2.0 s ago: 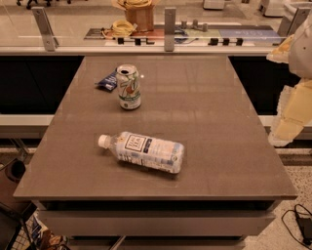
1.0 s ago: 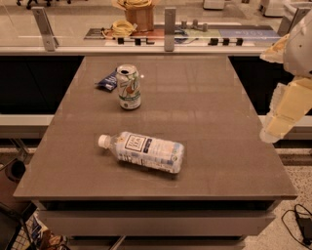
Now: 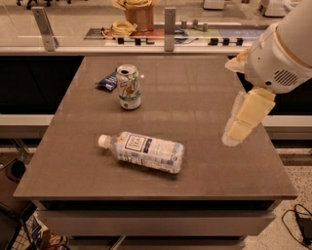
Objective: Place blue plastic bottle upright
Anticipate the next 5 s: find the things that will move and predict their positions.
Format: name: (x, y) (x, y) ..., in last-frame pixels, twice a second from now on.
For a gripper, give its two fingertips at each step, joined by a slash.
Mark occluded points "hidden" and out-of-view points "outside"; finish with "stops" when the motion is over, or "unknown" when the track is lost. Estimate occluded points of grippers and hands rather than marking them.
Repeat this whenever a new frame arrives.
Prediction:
robot gripper with yellow fingers: (229, 143)/(225, 66) (211, 146)/(210, 70) (194, 148)/(195, 73) (178, 152)/(183, 76) (168, 156)/(174, 81) (161, 166)/(168, 89) (154, 174)/(160, 96) (146, 175)/(151, 97) (143, 174)/(149, 99) (141, 174)/(150, 100) (139, 173)/(151, 101)

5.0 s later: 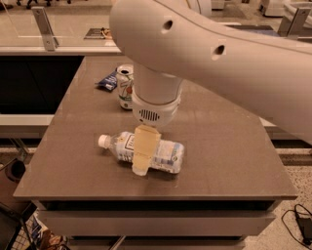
clear plastic bottle with blue label: (144, 152) (144, 152) (144, 152) (144, 152) (144, 152) (144, 153) (144, 153) (153, 145) (162, 131) (169, 117) (173, 109)
robot gripper with yellow fingers: (139, 173)/(151, 101) (135, 177)/(151, 106) (130, 182)/(148, 110) (136, 169)/(146, 133) (138, 165)/(145, 140) (138, 165)/(145, 141) (138, 165)/(145, 142) (148, 157)/(156, 134) (158, 144)/(166, 121) (166, 131)/(174, 108) (170, 123)/(178, 98)

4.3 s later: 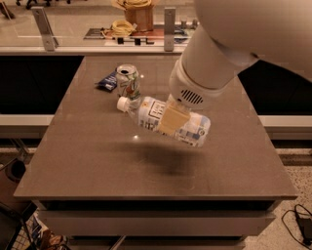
clear plastic bottle with blue label: (167, 120) (171, 112) (176, 104) (178, 97) (175, 93) (169, 91) (164, 88) (158, 88) (155, 92) (153, 98) (151, 104)
robot gripper with yellow fingers: (164, 134)/(173, 111) (169, 126)/(177, 101) (173, 117)/(181, 91) (177, 111)/(183, 84) (177, 110)/(182, 82) (172, 110)/(178, 80) (168, 108)/(174, 79) (161, 110)/(169, 81) (156, 113)/(165, 85) (153, 118)/(162, 92) (149, 122)/(159, 99)

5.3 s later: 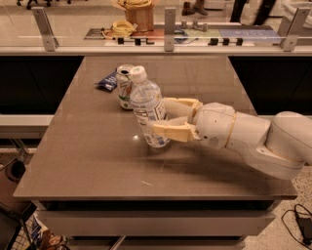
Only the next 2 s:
robot gripper with yellow fingers: (148, 125)/(156, 102) (145, 130)/(156, 108) (143, 132)/(156, 110) stops

